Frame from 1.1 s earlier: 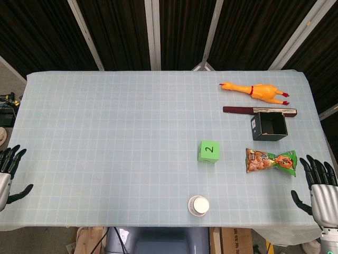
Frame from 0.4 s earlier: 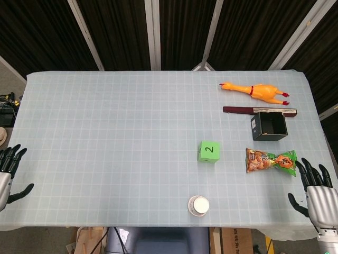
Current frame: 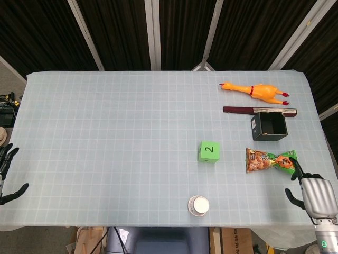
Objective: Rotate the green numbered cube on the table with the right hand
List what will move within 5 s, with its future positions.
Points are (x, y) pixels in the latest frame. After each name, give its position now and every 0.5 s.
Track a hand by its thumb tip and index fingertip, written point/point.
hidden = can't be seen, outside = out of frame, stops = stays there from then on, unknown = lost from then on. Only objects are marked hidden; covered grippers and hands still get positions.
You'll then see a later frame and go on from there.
green numbered cube: (209, 151) (209, 151) (209, 151) (209, 151) (209, 151) (208, 151) (206, 150) (202, 150) (197, 151) (195, 152) (194, 153)
right robot hand: (287, 189)/(290, 158) (266, 173)/(257, 152) (246, 161)/(237, 146) (234, 161)/(227, 147) (228, 159)/(221, 144) (225, 157)/(219, 142) (222, 156)/(216, 141) (216, 154)/(210, 139) (209, 155)/(202, 139) (204, 155)/(197, 138) (200, 156)/(193, 139)

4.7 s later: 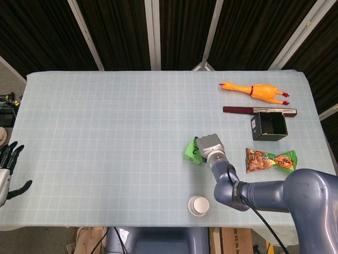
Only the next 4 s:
green numbered cube: (195, 152) (193, 153) (192, 157) (191, 161) (191, 164) (191, 167) stops
right robot hand: (203, 155)/(196, 138) (199, 156)/(191, 139) (194, 160)/(186, 144) (193, 165)/(184, 150) (191, 172)/(182, 157) (186, 174)/(177, 160) (181, 153)/(173, 132) (237, 131)/(241, 102) (274, 179)/(275, 150)

